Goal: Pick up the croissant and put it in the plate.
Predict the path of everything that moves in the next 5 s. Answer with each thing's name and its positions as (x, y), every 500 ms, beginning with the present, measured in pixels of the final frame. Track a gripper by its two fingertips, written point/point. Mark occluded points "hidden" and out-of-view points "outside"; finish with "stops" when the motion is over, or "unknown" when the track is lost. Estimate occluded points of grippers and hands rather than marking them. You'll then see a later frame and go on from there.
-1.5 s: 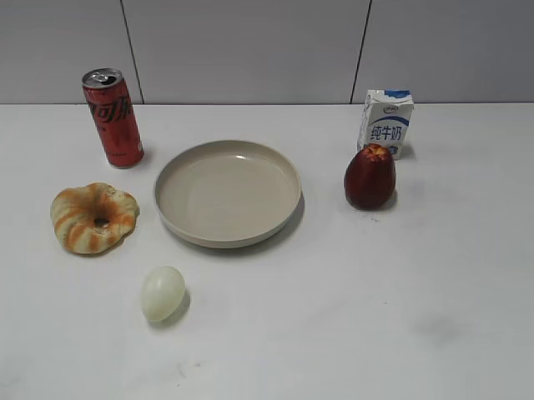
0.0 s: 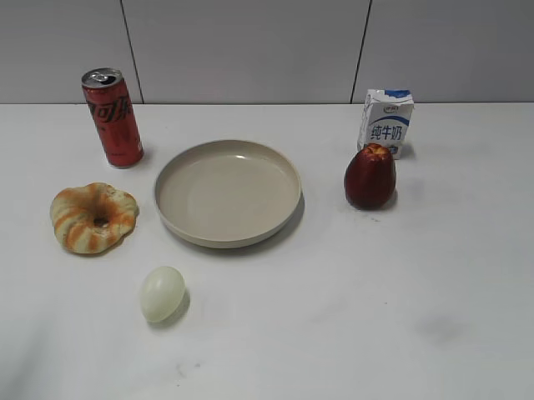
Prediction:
ring-shaped golden croissant: (94, 217) (94, 217) (92, 218) (97, 210) (172, 138) (222, 182) (227, 196) stops
black robot gripper: outside (73, 195)/(18, 193) (78, 204)/(35, 202) (95, 210)/(69, 207) (166, 139)/(143, 136) (215, 180)/(192, 175) (222, 145)/(173, 139) outside outside outside outside

